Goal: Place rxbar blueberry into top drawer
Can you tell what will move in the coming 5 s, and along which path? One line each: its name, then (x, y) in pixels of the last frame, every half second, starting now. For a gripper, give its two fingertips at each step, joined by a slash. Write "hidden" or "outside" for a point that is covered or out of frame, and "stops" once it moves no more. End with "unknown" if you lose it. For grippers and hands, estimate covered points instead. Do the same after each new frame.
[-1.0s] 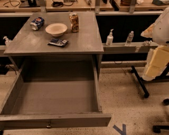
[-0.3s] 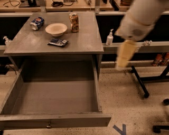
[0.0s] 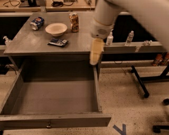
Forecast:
dark blue rxbar packet: (58, 42) (58, 42) (58, 42) (58, 42) (58, 42) (58, 43) (56, 45) (55, 46) (52, 45) (52, 41) (53, 41)
robot gripper: (93, 63)/(92, 34) (68, 61)/(69, 33) (56, 56)/(57, 32) (58, 51)/(59, 31) (60, 52)/(61, 33) (60, 52)/(61, 37) (59, 51)/(60, 41) (58, 50)/(59, 44) (56, 49)/(57, 43) (59, 46)/(59, 39) (62, 47)/(61, 40)

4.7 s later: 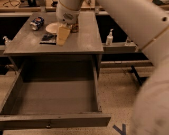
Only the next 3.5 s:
dark blue rxbar packet: (52, 39) (54, 42) (54, 47) (48, 72) (45, 98) (45, 100) (45, 102) (46, 102)
robot gripper: (60, 45)/(59, 37) (63, 48)/(62, 41) (62, 54)/(62, 46) (56, 79)/(56, 69) (52, 106)/(52, 95) (50, 108)/(51, 98) (49, 108)/(52, 97) (49, 108)/(52, 96)

